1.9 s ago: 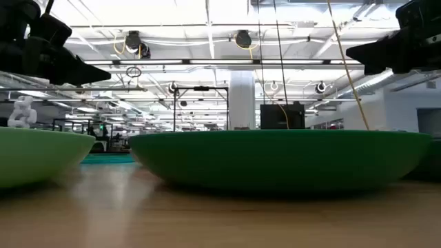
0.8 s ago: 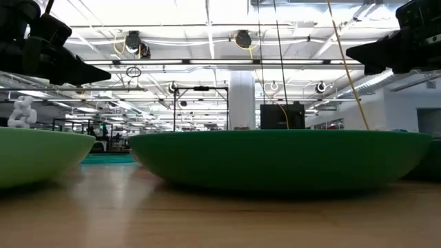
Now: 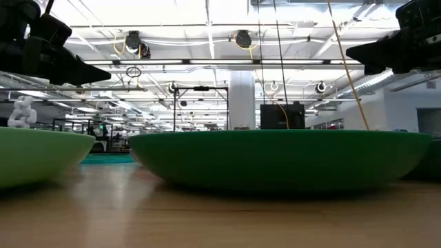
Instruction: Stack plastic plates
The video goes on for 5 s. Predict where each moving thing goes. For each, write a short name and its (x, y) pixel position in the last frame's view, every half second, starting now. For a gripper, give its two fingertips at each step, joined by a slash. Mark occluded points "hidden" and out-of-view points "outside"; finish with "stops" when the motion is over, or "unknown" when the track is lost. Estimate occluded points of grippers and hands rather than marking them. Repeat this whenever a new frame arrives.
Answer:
robot's left gripper: (111, 78)/(108, 77) (111, 78)/(108, 77) (111, 78)/(108, 77) (111, 78)/(108, 77) (112, 44)/(109, 37) (108, 21)/(104, 14) (112, 9)/outside (157, 12)/(156, 3) (129, 91)/(127, 87) (99, 100)/(92, 94) (80, 96)/(70, 89)
robot's right gripper: (351, 61)/(350, 62) (351, 61)/(350, 62) (351, 61)/(350, 62) (351, 57)/(349, 58) (339, 65)/(339, 66) (329, 36)/(329, 37) (321, 23)/(321, 24) (321, 22)/(321, 23) (321, 24)/(321, 24) stops

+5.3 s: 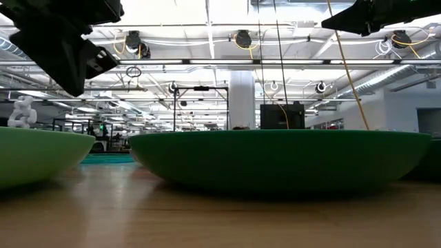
light green plate: (36, 156) (36, 156) (36, 156) (37, 156) (39, 156) (42, 148) (41, 87) (65, 17) (167, 56) (249, 87) (257, 103)
robot's left gripper: (79, 93)/(77, 92) (109, 85)/(91, 73) (103, 132)/(73, 128) (95, 154)/(62, 156) (83, 160)/(62, 162) (66, 151)/(62, 151) (80, 81)/(77, 80) outside (211, 36)/(211, 35) (220, 66)/(220, 65) (218, 67)/(219, 65)

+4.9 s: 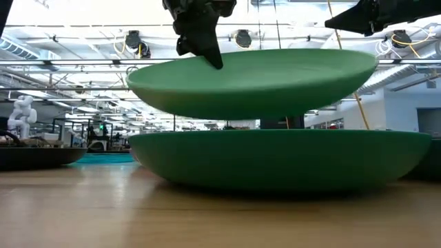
light green plate: (252, 85) (270, 144) (278, 147) stops
robot's left gripper: (219, 67)/(219, 66) (218, 68)/(220, 65) (216, 64)/(215, 62) (184, 64)/(182, 63) (173, 47)/(172, 47) (167, 37)/(167, 36) (167, 48)/(168, 47) (167, 48)/(168, 46) (167, 48)/(168, 46) (166, 49)/(168, 47) (163, 56)/(164, 54)
robot's right gripper: (324, 26)/(325, 26) (324, 26)/(325, 26) (324, 26)/(325, 26) (323, 27)/(323, 28) (321, 65)/(322, 66) (320, 77)/(320, 78) (304, 68)/(304, 69) (319, 90)/(319, 90) (372, 88)/(371, 89) (421, 106)/(421, 106) (390, 75)/(390, 75)

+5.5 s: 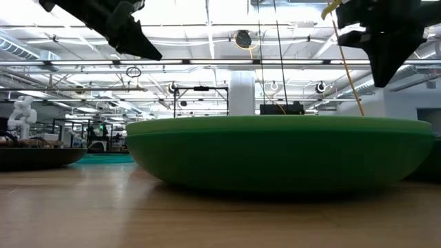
robot's right gripper: (379, 85)/(379, 85) (361, 86)/(355, 85) (360, 88)/(351, 88) (364, 120)/(356, 118) (384, 139)/(375, 137) (382, 139)/(373, 138) (384, 139)/(375, 139) (364, 139)/(357, 139) (372, 138)/(364, 139) (374, 147)/(365, 148) (372, 139)/(365, 141)

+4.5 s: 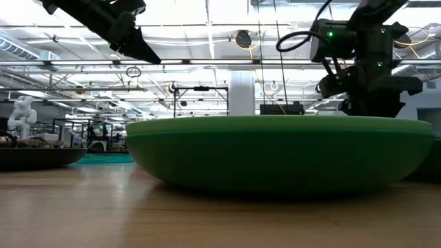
light green plate: (278, 147) (278, 147) (278, 147) (278, 147) (277, 147) (274, 147) (265, 147) (253, 146) (240, 146) (237, 146) (237, 145)
medium green plate: (280, 162) (280, 162) (279, 162) (279, 162) (279, 162) (276, 162) (267, 162) (254, 162) (241, 161) stops
dark green plate: (429, 160) (429, 160) (429, 158) (429, 157) (428, 159) (426, 160) (410, 135) (383, 88) (355, 41) (303, 53) (263, 92)
robot's left gripper: (161, 62)/(161, 62) (161, 62)/(161, 62) (161, 62)/(161, 62) (161, 62)/(161, 62) (161, 62)/(161, 62) (161, 62)/(161, 62) (162, 59)/(163, 59) (164, 56)/(165, 55) (165, 55)/(166, 54) (167, 50)/(167, 49) (168, 48)/(168, 47)
robot's right gripper: (374, 146)/(365, 147) (372, 141)/(364, 142) (393, 144)/(385, 145) (397, 161)/(389, 161) (397, 161)/(388, 161) (396, 161)/(389, 161) (399, 141)/(398, 141) (391, 96)/(390, 97) (362, 55)/(362, 55) (294, 85)/(294, 85) (290, 111)/(295, 118)

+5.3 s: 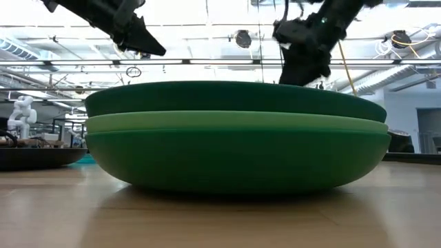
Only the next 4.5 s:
robot's left gripper: (165, 53)/(166, 52) (166, 52)/(166, 51) (168, 48)/(168, 47) (154, 85)/(156, 83) (164, 84)/(165, 84) (155, 82)/(156, 83) (144, 67)/(145, 68) (138, 58)/(139, 58) stops
robot's right gripper: (277, 91)/(282, 95) (284, 85)/(286, 85) (295, 110)/(297, 110) (291, 108)/(297, 109) (264, 106)/(270, 109) (240, 123)/(247, 125) (218, 125)/(230, 128) (204, 131)/(216, 135) (210, 136)/(222, 139) (212, 140)/(225, 143)

